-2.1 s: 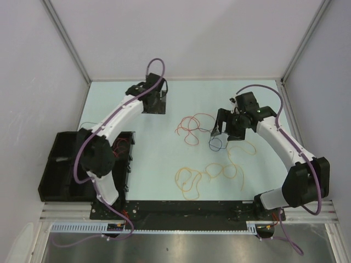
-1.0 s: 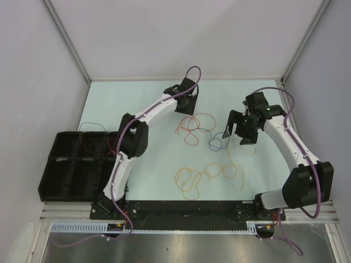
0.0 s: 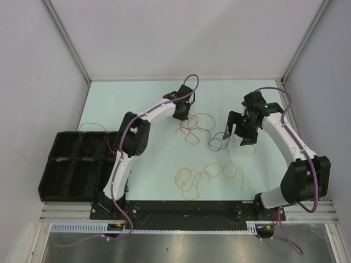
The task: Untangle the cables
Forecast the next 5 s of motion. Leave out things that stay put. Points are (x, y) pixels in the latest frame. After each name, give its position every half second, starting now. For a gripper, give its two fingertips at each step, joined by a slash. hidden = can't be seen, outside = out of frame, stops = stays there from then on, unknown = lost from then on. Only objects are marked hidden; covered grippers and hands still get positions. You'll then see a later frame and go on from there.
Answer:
red-orange cable: (194, 127) (188, 117) (176, 101) (168, 105) (159, 111) (165, 106) (167, 106) (167, 108) (172, 110) (171, 113) (171, 113)
robot's left gripper: (183, 120)/(183, 120) (180, 107)/(180, 107) (164, 67)/(164, 67) (141, 63)/(141, 63) (147, 71)/(147, 71) (152, 72)/(152, 72) (151, 73)/(151, 73) (151, 72)/(151, 72) (156, 79)/(156, 79) (154, 84)/(154, 84) (156, 86)/(156, 86)
robot's right gripper: (224, 139)/(240, 144) (218, 137)/(235, 142) (212, 138)/(228, 142) (207, 139)/(223, 142) (185, 127)/(199, 127) (170, 129)/(184, 126) (170, 125)/(185, 121) (193, 104)/(203, 111) (177, 118)/(185, 133) (179, 117)/(185, 133) (180, 123)/(180, 123)

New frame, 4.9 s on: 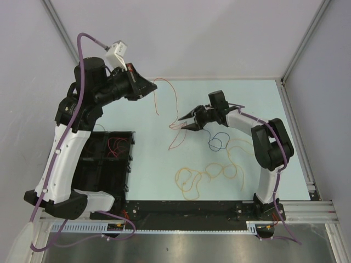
red-orange cable: (172, 115) (169, 111) (168, 112) (165, 114) (165, 115) (165, 121) (166, 126) (166, 127) (168, 129) (167, 126) (134, 112)
robot's left gripper: (156, 86)/(156, 86) (155, 87)/(155, 87) (156, 99)/(156, 99) (150, 107)/(150, 107) (131, 106)/(148, 102) (135, 99)/(153, 105) (148, 100)/(164, 111) (150, 103)/(164, 113) (160, 109)/(160, 109) (155, 106)/(155, 106) (125, 91)/(125, 91)
robot's right gripper: (179, 121)/(181, 127) (175, 117)/(175, 117) (164, 104)/(164, 104) (165, 103)/(165, 103) (166, 104)/(166, 104) (167, 105)/(167, 105) (165, 109)/(165, 109) (163, 113)/(163, 113) (162, 114)/(162, 114) (166, 104)/(163, 118) (174, 96)/(177, 111)

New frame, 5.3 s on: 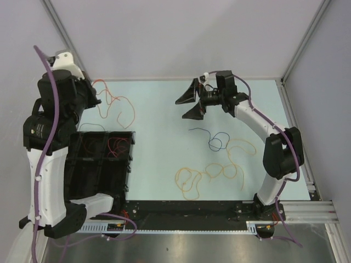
red-orange cable: (112, 103) (91, 115) (68, 111) (57, 108) (55, 123) (57, 135) (62, 142) (66, 144) (70, 144) stops
robot's left gripper: (93, 90)/(93, 90) (55, 100)/(55, 100) (35, 95)/(35, 95) (21, 90)/(21, 90) (23, 110)/(23, 110) (23, 120)/(23, 120) (40, 139)/(40, 139) (49, 137)/(49, 137) (43, 136)/(54, 118) (67, 83)/(82, 66) (142, 59)/(147, 48)
robot's right gripper: (176, 103)/(182, 117) (171, 114)/(183, 125) (173, 124)/(189, 132) (175, 125)/(191, 132) (176, 128)/(192, 134) (178, 127)/(194, 134) (179, 128)/(195, 134) (179, 128)/(195, 135) (179, 127)/(195, 134) (176, 122)/(191, 129) (195, 132)/(213, 137)

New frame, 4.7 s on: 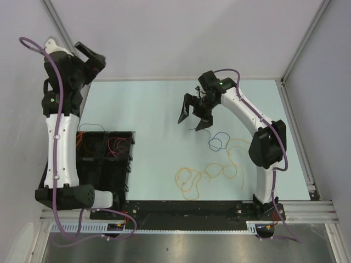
blue cable: (213, 140) (213, 140) (213, 140) (212, 139) (209, 139) (205, 139) (193, 132) (180, 121) (174, 115) (180, 118) (181, 122)
yellow cable: (213, 171) (213, 171) (213, 171) (213, 171) (213, 171) (212, 170) (210, 168) (208, 166) stops
robot's left gripper: (89, 72)/(103, 57) (152, 52)/(151, 42) (141, 24)/(114, 14) (115, 8)/(84, 4) (113, 7)/(82, 3) (123, 11)/(93, 1) (137, 69)/(132, 52) (142, 99)/(150, 87) (150, 107)/(162, 99) (162, 117)/(174, 110) (163, 113)/(174, 106)
robot's right gripper: (179, 123)/(196, 130) (203, 137)/(222, 141) (201, 137)/(217, 139) (197, 141)/(211, 142) (201, 142)/(207, 142) (203, 142)/(203, 142) (192, 138)/(192, 138) (179, 121)/(179, 121) (169, 116)/(169, 116) (173, 120)/(173, 120) (175, 125)/(175, 125)

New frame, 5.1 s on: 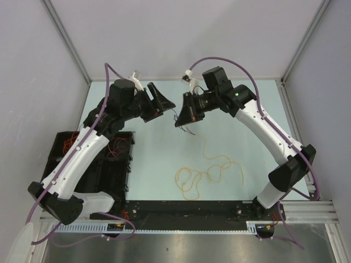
blue cable: (182, 123) (184, 125) (182, 121) (180, 116) (182, 117) (183, 114) (184, 113) (182, 114) (141, 109) (120, 141) (113, 162)
robot's left gripper: (163, 113)/(175, 106) (175, 116)/(182, 112) (181, 117)/(181, 117) (178, 105)/(178, 105) (183, 104)/(183, 104) (185, 101)/(185, 101) (185, 100)/(185, 100) (186, 101)/(186, 101) (137, 97)/(137, 97) (114, 129)/(114, 129) (107, 151)/(107, 151)
robot's right gripper: (176, 125)/(176, 125) (176, 126)/(176, 126) (177, 128)/(180, 128) (211, 110)/(221, 117) (201, 125)/(212, 132) (195, 119)/(204, 130) (191, 109)/(197, 122) (184, 120)/(184, 120) (208, 116)/(208, 116) (206, 118)/(206, 118) (204, 122)/(204, 122)

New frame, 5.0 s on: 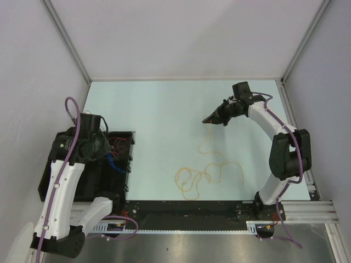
blue cable: (114, 162) (107, 165) (112, 177) stops
yellow cable: (207, 167) (207, 167) (207, 166) (206, 166) (206, 165) (206, 165) (206, 165) (206, 165) (206, 165) (206, 165) (204, 159)
robot's left gripper: (107, 151)/(107, 151) (93, 157)/(103, 151) (87, 154)/(107, 143) (115, 143)/(134, 139) (149, 148)/(165, 152) (161, 163)/(175, 169) (169, 167)/(179, 174) (172, 173)/(179, 178) (176, 170)/(181, 175) (180, 170)/(180, 170) (173, 154)/(173, 154)
robot's right gripper: (204, 122)/(204, 122) (204, 123)/(204, 123) (203, 123)/(203, 123) (190, 112)/(203, 122) (212, 129)/(225, 139) (216, 134)/(230, 144) (220, 134)/(233, 145) (221, 134)/(234, 145) (221, 135)/(234, 145) (221, 135)/(234, 145) (217, 130)/(229, 141)

